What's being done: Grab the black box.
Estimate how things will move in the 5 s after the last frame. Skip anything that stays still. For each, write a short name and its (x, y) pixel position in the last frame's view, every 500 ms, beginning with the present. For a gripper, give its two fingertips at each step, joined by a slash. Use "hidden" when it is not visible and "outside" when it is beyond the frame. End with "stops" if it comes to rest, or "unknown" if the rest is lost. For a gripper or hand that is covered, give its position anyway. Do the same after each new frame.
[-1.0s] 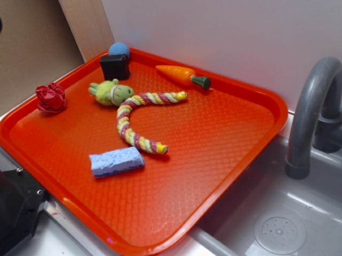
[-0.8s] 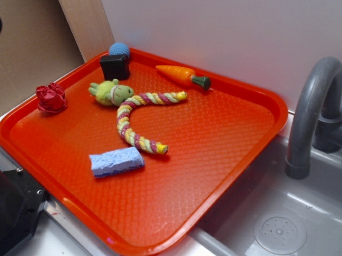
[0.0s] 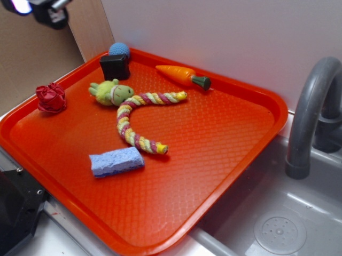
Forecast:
blue dimpled ball: (119, 52) (119, 52) (119, 52) (119, 52) (119, 52) hidden hidden hidden (92, 65) stops
robot's right gripper: (25, 13)/(53, 23) (62, 17)/(89, 24) (84, 21)/(108, 28) (100, 33)/(113, 46) (125, 50)/(122, 70) (131, 63)/(128, 80) (129, 65)/(126, 81) (104, 52)/(101, 69) (100, 50)/(97, 68) (115, 65)/(113, 82) (118, 71)/(117, 82)

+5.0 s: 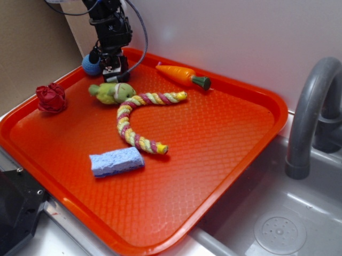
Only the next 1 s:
black box: (114, 69) (87, 45) (50, 13)
robot's right gripper: (118, 71)/(117, 82) (83, 38)/(89, 49) (52, 15)/(66, 22)

